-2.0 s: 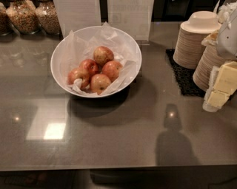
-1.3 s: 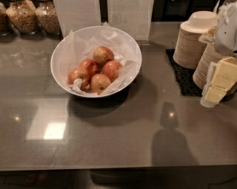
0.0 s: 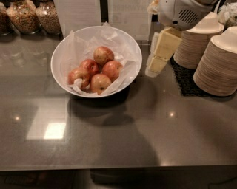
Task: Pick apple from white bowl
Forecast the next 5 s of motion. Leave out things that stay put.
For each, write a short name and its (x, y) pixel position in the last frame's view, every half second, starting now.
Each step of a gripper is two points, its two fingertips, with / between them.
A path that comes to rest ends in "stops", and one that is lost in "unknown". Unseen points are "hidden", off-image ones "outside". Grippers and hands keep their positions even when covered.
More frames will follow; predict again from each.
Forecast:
robot gripper with yellow fingers: (151, 75)/(151, 65) (117, 54)/(119, 45) (105, 47)/(107, 39) (103, 46)/(105, 38) (96, 42)/(98, 36) (94, 47)/(96, 40) (87, 61)/(91, 51) (85, 64)/(89, 53) (83, 67)/(87, 56) (88, 73)/(93, 53) (89, 72)/(93, 53)

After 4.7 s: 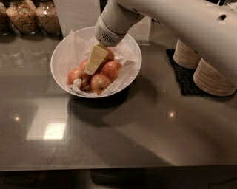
robot gripper with yellow fingers: (88, 73)/(93, 53) (89, 71)/(93, 54) (90, 71)/(93, 54) (90, 72)/(94, 53) (90, 73)/(94, 52) (91, 76)/(96, 53) (93, 72)/(96, 52) (96, 67)/(98, 51) (101, 61)/(101, 52) (101, 61)/(101, 52) (98, 64)/(99, 52)

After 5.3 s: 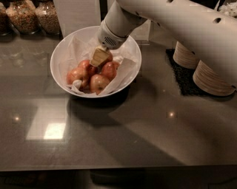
robot gripper with yellow fingers: (94, 68)/(97, 52) (91, 73)/(95, 52) (92, 72)/(96, 52) (95, 69)/(98, 52) (98, 65)/(99, 52) (98, 65)/(99, 52) (97, 64)/(98, 51) (97, 67)/(99, 51) (92, 75)/(97, 51) (92, 74)/(97, 51) (96, 70)/(99, 51)

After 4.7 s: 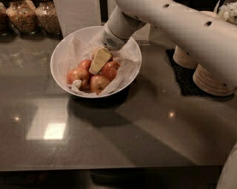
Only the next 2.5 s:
red-yellow apple: (103, 57) (103, 57) (103, 57) (102, 56) (96, 48) (90, 39)
robot gripper with yellow fingers: (93, 73)/(97, 51) (97, 68)/(100, 51) (98, 66)/(101, 51) (98, 66)/(101, 50) (92, 58)/(95, 42) (87, 50)/(89, 34)

